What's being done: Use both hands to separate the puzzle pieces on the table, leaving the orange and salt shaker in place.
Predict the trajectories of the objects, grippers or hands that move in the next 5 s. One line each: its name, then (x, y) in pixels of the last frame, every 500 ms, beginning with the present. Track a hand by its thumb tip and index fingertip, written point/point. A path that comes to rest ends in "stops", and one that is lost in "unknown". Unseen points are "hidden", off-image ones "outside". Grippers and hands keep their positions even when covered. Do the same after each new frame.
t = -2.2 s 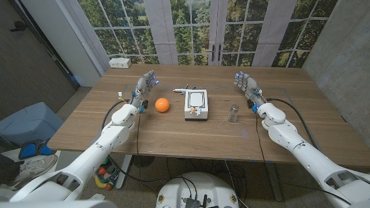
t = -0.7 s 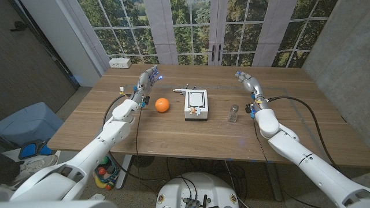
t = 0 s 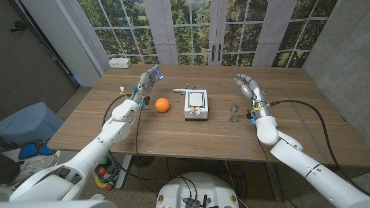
right robot hand: (235, 79)/(238, 75) (233, 83)/(236, 77) (230, 86)/(234, 79) (228, 90)/(232, 81) (224, 94)/(227, 85) (220, 99)/(222, 90) (216, 104)/(217, 94) (211, 108)/(211, 99) (208, 113)/(207, 103) (206, 117)/(205, 106) (204, 119)/(203, 109)

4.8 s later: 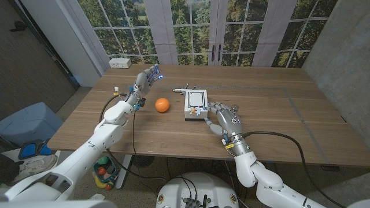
orange puzzle piece: (193, 110) (193, 110) (193, 110) (193, 110) (193, 110) (192, 109) (193, 107) (194, 104) (196, 99) (199, 96) (200, 92)
light blue puzzle piece: (198, 112) (198, 112) (198, 112) (198, 112) (198, 112) (197, 110) (199, 107) (200, 103) (203, 99) (205, 95) (206, 91)
left robot hand: (162, 76)/(157, 64) (161, 76)/(157, 63) (161, 76)/(156, 63) (160, 75)/(156, 63) (161, 75)/(157, 62) (162, 75)/(158, 62) (162, 75)/(158, 62) (163, 74)/(161, 61) (165, 72)/(166, 61) (169, 74)/(172, 64) (175, 78)/(177, 68)
right robot hand: (205, 118)/(204, 108) (203, 120)/(201, 109) (201, 119)/(199, 109) (201, 117)/(199, 108) (200, 114)/(198, 108) (199, 110)/(196, 107) (200, 107)/(198, 104) (201, 103)/(199, 100) (204, 98)/(203, 95) (206, 94)/(205, 92) (208, 90)/(207, 88)

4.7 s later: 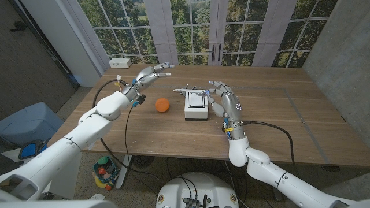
orange puzzle piece: (199, 94) (200, 90) (200, 88) (199, 86) (198, 85) (195, 84) (194, 83) (194, 83) (194, 83) (193, 82) (191, 80)
light blue puzzle piece: (206, 94) (207, 90) (206, 87) (205, 85) (204, 84) (202, 83) (200, 82) (200, 82) (199, 81) (200, 81) (203, 80)
left robot hand: (171, 75)/(174, 66) (177, 80)/(180, 70) (181, 83)/(184, 72) (185, 84)/(189, 74) (189, 86)/(193, 75) (192, 87)/(196, 77) (194, 87)/(196, 80) (195, 86)/(196, 81) (196, 86)/(195, 81) (195, 84)/(194, 80) (193, 82)/(192, 78)
right robot hand: (207, 92)/(206, 91) (208, 88)/(207, 87) (208, 86)/(207, 84) (207, 84)/(206, 82) (206, 82)/(205, 80) (203, 81)/(202, 80) (202, 81)/(201, 79) (201, 80)/(200, 78) (201, 80)/(200, 78) (202, 79)/(201, 78) (205, 78)/(204, 76)

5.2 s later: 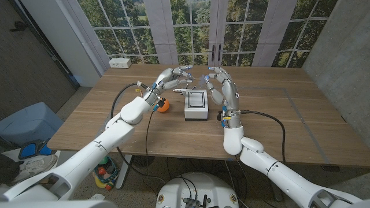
orange puzzle piece: (190, 80) (187, 80) (184, 80) (181, 83) (178, 86) (176, 89) (176, 93) (176, 96) (177, 102) (180, 114) (180, 114)
light blue puzzle piece: (204, 79) (206, 80) (208, 81) (212, 86) (216, 91) (220, 98) (219, 113) (214, 111) stops
left robot hand: (192, 81)/(191, 77) (189, 80)/(189, 77) (186, 80)/(186, 77) (183, 83)/(182, 80) (179, 86)/(178, 82) (176, 89)/(175, 85) (176, 92)/(176, 89) (178, 96)/(177, 92) (179, 97)/(178, 89) (182, 95)/(179, 78) (180, 85)/(176, 70)
right robot hand: (206, 77)/(205, 76) (209, 78)/(208, 76) (211, 79)/(210, 77) (214, 82)/(214, 80) (217, 86)/(218, 84) (221, 89)/(222, 87) (227, 92)/(228, 91) (228, 95)/(230, 92) (228, 94)/(229, 91) (224, 93)/(229, 88) (225, 89)/(228, 85)

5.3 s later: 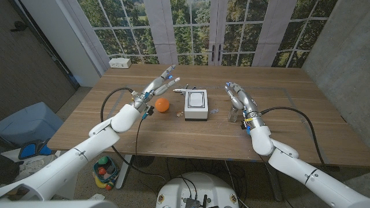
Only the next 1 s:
left robot hand: (179, 79)/(175, 66) (175, 75)/(171, 63) (172, 73)/(168, 61)

